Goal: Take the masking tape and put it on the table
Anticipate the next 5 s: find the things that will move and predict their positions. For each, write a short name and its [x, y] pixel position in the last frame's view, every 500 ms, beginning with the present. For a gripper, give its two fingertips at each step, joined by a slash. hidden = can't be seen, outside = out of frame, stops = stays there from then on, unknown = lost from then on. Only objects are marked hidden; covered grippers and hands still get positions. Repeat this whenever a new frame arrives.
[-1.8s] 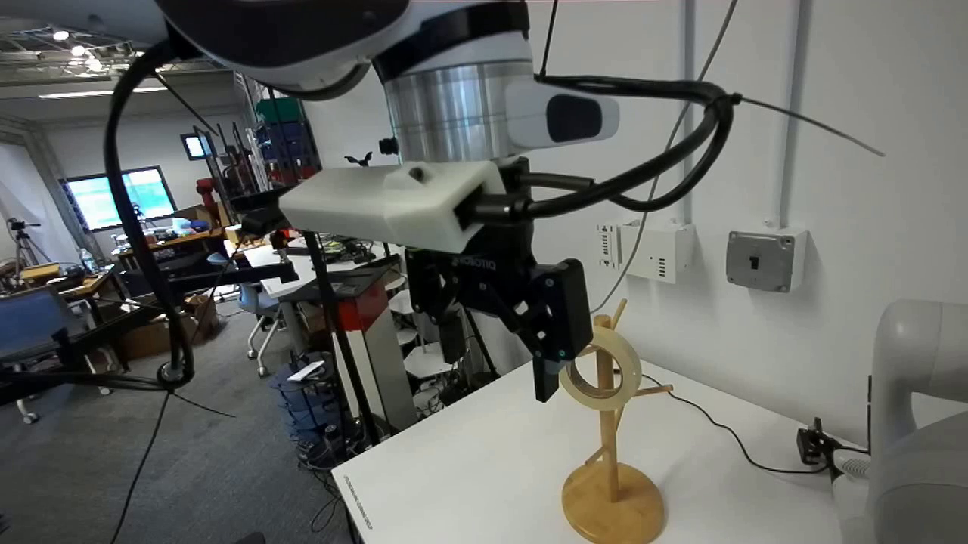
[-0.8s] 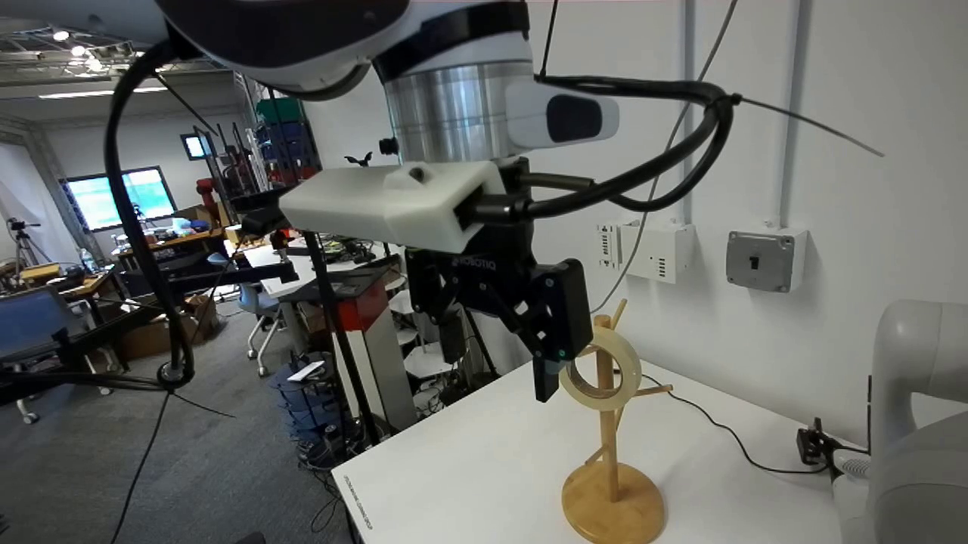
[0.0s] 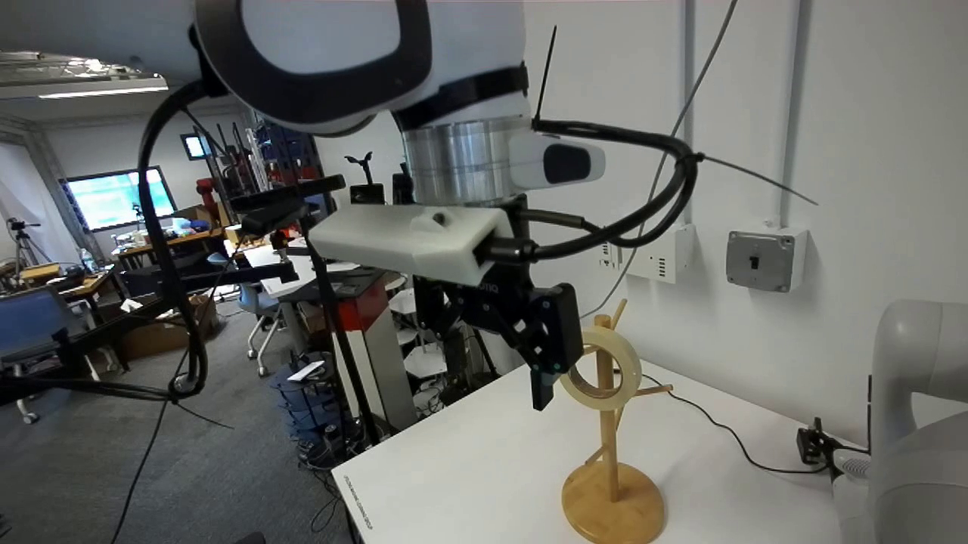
gripper: [542, 406]/[463, 376] [534, 401]/[465, 372] [521, 365]/[465, 336] [520, 367]/[464, 338] [511, 370]/[478, 331] [526, 351]/[509, 309] [542, 341]/[530, 300] [541, 343]/[531, 301] stops

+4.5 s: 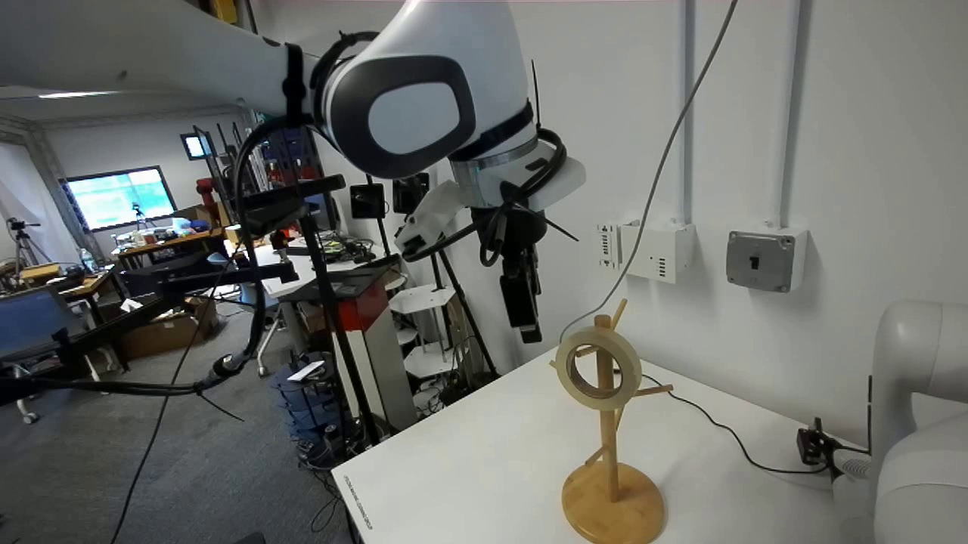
gripper: [535, 341]/[536, 298] [534, 341]/[535, 298] [533, 342]/[534, 300] [526, 347]/[527, 305] [471, 383]/[471, 339] [438, 398]/[439, 352] [476, 391]/[480, 344] [504, 369]/[510, 324] [525, 355]/[533, 313] [542, 363]/[552, 323] [541, 366]/[552, 325]

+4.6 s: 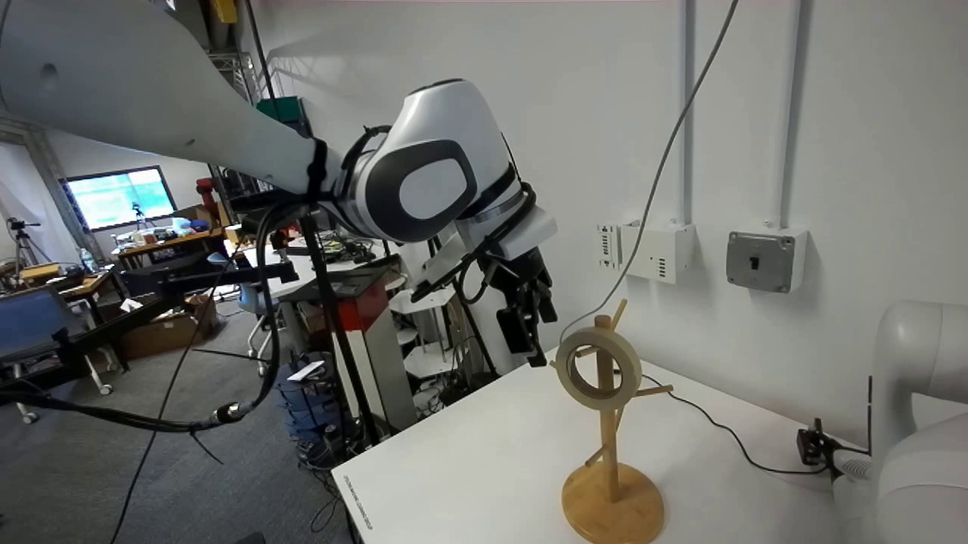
roll of masking tape: [599, 369] [599, 369] [599, 369] [599, 369] [600, 373] [600, 376] [600, 370] [599, 363] [596, 354] [591, 348] [579, 349]
gripper: [541, 364]/[552, 324] [541, 366]/[552, 326] [545, 365]/[556, 326] [555, 356]/[564, 317] [568, 367]/[578, 327] [575, 372]/[582, 347] [577, 367]/[581, 353] [574, 359]/[577, 345] [573, 345]/[576, 331] [565, 345]/[567, 332] [551, 343]/[552, 330]

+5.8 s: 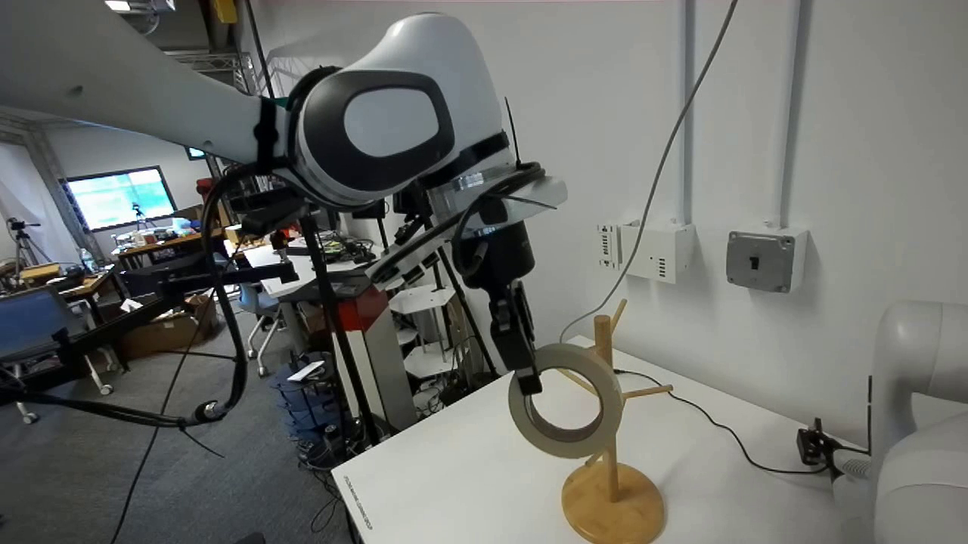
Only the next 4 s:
roll of masking tape: [566, 400] [536, 482] hidden hidden hidden hidden hidden hidden hidden
gripper: [535, 393]/[534, 379] [507, 468]/[507, 450] [483, 532]/[480, 511] [494, 538]/[490, 517] [508, 513]/[502, 493] [498, 429]/[491, 412] [493, 377]/[483, 358] [507, 369]/[480, 331] [510, 366]/[481, 327]

